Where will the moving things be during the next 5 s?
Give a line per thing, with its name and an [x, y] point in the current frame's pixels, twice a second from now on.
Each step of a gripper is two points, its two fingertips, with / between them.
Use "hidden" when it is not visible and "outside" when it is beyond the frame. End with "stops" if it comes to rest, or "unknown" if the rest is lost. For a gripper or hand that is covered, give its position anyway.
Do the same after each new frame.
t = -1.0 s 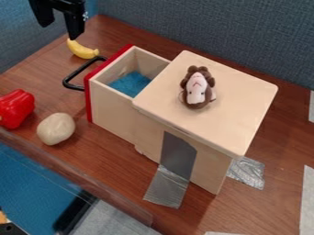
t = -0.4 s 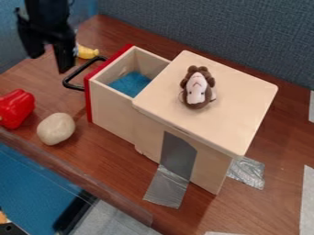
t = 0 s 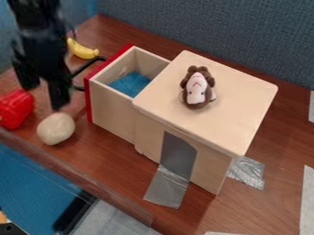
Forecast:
beige potato: [56, 129] [54, 125] [52, 121] [85, 94] [118, 68] [132, 50] [134, 38] [136, 31] [137, 41] [146, 43] [162, 46]
black robot gripper: [30, 89]/[59, 108] [34, 105]/[62, 122] [38, 121]/[64, 137] [72, 95]/[98, 110] [105, 69]/[133, 84] [120, 52]/[147, 65] [122, 41]/[148, 53] [123, 35]/[149, 45] [123, 44]/[149, 53] [126, 44]/[152, 53] [124, 42]/[151, 51]

